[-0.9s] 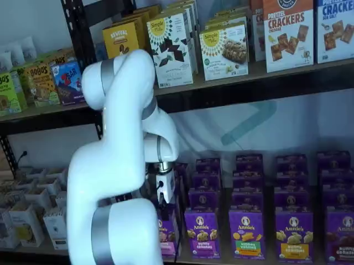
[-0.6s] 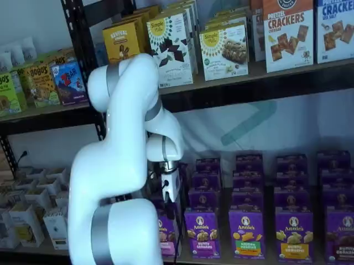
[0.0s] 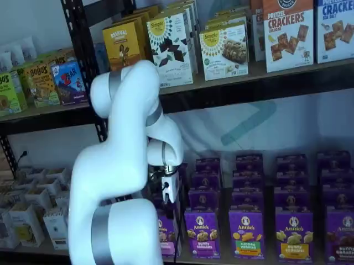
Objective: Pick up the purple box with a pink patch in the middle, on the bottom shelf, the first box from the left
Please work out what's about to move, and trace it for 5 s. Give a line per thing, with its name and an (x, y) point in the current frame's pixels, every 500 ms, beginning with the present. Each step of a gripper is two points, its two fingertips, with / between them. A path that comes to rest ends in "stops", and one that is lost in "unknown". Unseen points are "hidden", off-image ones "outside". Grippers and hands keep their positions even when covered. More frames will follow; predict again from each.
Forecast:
gripper: (170, 216)/(176, 200) (167, 219)/(173, 204) (164, 221)/(170, 206) (163, 226)/(169, 210) (163, 229)/(168, 213) (163, 231)/(169, 215) (163, 230)/(167, 218) (163, 230)/(167, 219) (163, 230)/(166, 221) stops

